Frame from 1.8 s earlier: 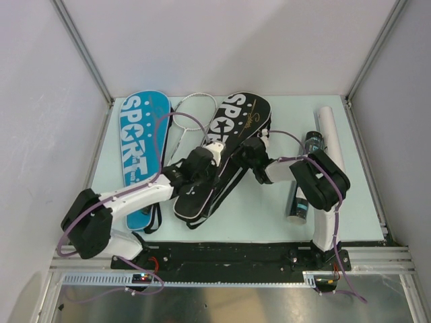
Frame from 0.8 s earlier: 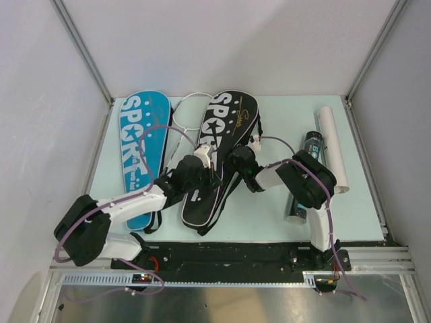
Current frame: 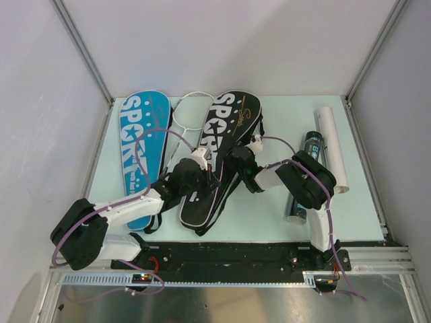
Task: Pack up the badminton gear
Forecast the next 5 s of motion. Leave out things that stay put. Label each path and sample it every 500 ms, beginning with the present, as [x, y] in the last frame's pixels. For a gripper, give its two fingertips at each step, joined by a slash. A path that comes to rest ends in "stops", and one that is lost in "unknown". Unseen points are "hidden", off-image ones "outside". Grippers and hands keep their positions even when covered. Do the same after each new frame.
white badminton racket: [175, 149] [175, 149] [175, 149] [175, 149] [175, 149] [175, 149] [175, 149] [173, 148] [170, 145] [172, 149] [187, 156]
robot's left gripper: [220, 183]/[220, 183] [220, 184]/[220, 184] [220, 185]/[220, 185] [220, 185]/[220, 185] [220, 184]/[221, 184] [199, 165]/[207, 166] [164, 155]/[175, 156] [165, 158]/[172, 159] [169, 156]/[169, 156] [164, 141]/[164, 141] [187, 158]/[187, 158]
robot's right gripper: [222, 150]/[225, 153] [223, 156]/[228, 159] [221, 187]/[223, 188] [211, 190]/[212, 191] [209, 190]/[211, 191] [226, 186]/[230, 187] [242, 175]/[248, 177] [254, 171]/[261, 172] [253, 172]/[260, 173] [245, 169]/[251, 171] [228, 161]/[233, 165]

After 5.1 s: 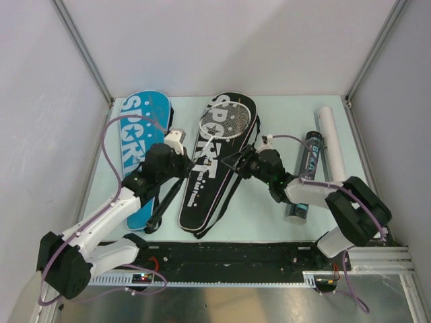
white badminton racket: [197, 159] [207, 163] [212, 158] [233, 163] [260, 178] [270, 192] [272, 193] [273, 196] [264, 205] [254, 206] [244, 204]
robot's left gripper: [193, 163]/[193, 163] [202, 167]/[202, 167] [201, 165]/[205, 166] [193, 162]/[204, 165] [200, 171]/[211, 175] [213, 186]/[223, 192] [215, 187]/[221, 190] [218, 189]/[218, 189] [218, 182]/[218, 182] [219, 180]/[219, 180] [223, 184]/[223, 184]
robot's right gripper: [222, 159]/[228, 164] [210, 150]/[213, 154] [212, 148]/[213, 149] [231, 154]/[232, 155] [258, 169]/[259, 170] [269, 182]/[270, 183] [271, 183]/[272, 184] [271, 186]/[271, 186] [261, 198]/[261, 198] [249, 197]/[250, 197] [239, 189]/[239, 189]

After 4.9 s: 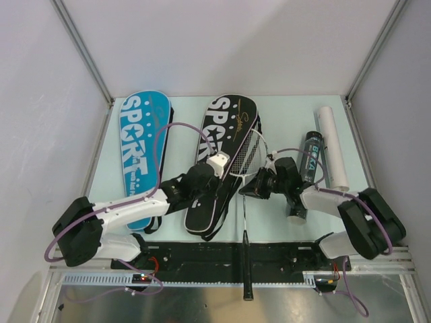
black racket bag: [222, 161] [223, 160] [225, 160] [224, 161] [218, 165] [216, 166] [214, 167] [212, 167] [210, 165] stops
white badminton racket: [245, 206] [238, 188] [233, 174] [232, 168] hidden hidden hidden hidden hidden hidden hidden
robot's left gripper: [222, 184]/[222, 184] [225, 184]/[225, 184] [227, 187]/[227, 187] [229, 189]/[229, 189] [228, 188]/[228, 188] [226, 190]/[226, 190] [224, 189]/[224, 189] [224, 189]/[224, 189] [220, 189]/[220, 189] [217, 188]/[217, 188] [215, 182]/[221, 182]
robot's right gripper: [240, 191]/[240, 191] [229, 167]/[229, 167] [225, 155]/[225, 155] [222, 149]/[223, 149] [216, 148]/[217, 148] [216, 158]/[222, 162] [225, 184]/[231, 186] [223, 205]/[226, 206] [215, 200]/[216, 200] [210, 197]/[213, 198] [221, 192]/[230, 195]

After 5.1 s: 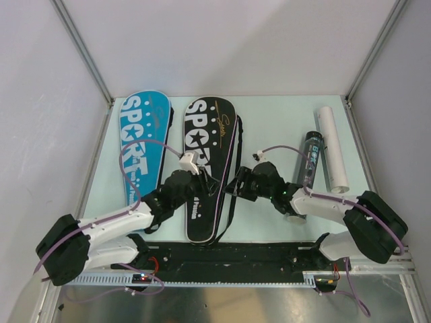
black racket bag: [209, 164] [209, 164] [209, 164] [209, 164] [211, 163] [222, 157] [227, 148] [217, 154] [208, 161] [206, 164] [206, 164]
robot's left gripper: [212, 181]/[219, 181] [211, 191]/[217, 191] [212, 192]/[217, 192] [211, 191]/[217, 191] [203, 189]/[210, 189] [171, 145]/[181, 142] [136, 131]/[147, 122] [130, 127]/[141, 116] [129, 128]/[139, 118] [140, 129]/[148, 120] [137, 125]/[142, 119]
robot's right gripper: [224, 189]/[235, 193] [225, 175]/[234, 180] [219, 178]/[228, 182] [216, 178]/[226, 181] [218, 179]/[218, 179] [230, 162]/[230, 162] [223, 152]/[223, 152] [217, 176]/[217, 176] [217, 181]/[217, 181] stops

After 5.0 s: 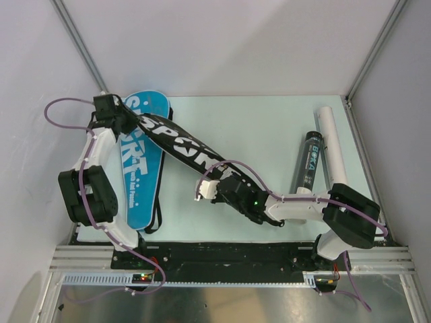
black racket bag: [206, 164] [208, 169] [211, 175] [212, 178] [213, 180] [213, 181] [213, 181] [213, 181] [213, 183] [212, 185] [212, 187]
robot's left gripper: [138, 124]/[142, 119] [141, 121]/[141, 121] [141, 126]/[141, 126] [139, 131]/[139, 131] [139, 132]/[139, 132] stops
robot's right gripper: [220, 182]/[220, 182] [219, 183]/[219, 183] [201, 175]/[208, 164] [185, 164]/[196, 147] [187, 166]/[193, 156] [177, 177]/[177, 176] [170, 171]/[176, 162] [166, 160]/[172, 152] [162, 166]/[165, 163] [153, 186]/[155, 182] [157, 170]/[161, 165]

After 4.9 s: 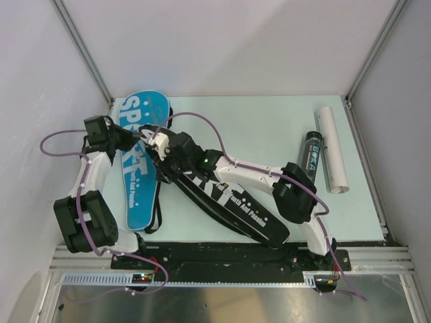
robot's right gripper: [156, 178]/[159, 174] [159, 147]/[163, 143] [149, 142]/[153, 138] [145, 146]/[147, 144] [145, 147]/[147, 144] [147, 147]/[149, 145] [148, 148]/[151, 146] [151, 148]/[151, 147] [155, 148]/[155, 148] [159, 150]/[159, 150] [163, 156]/[163, 156]

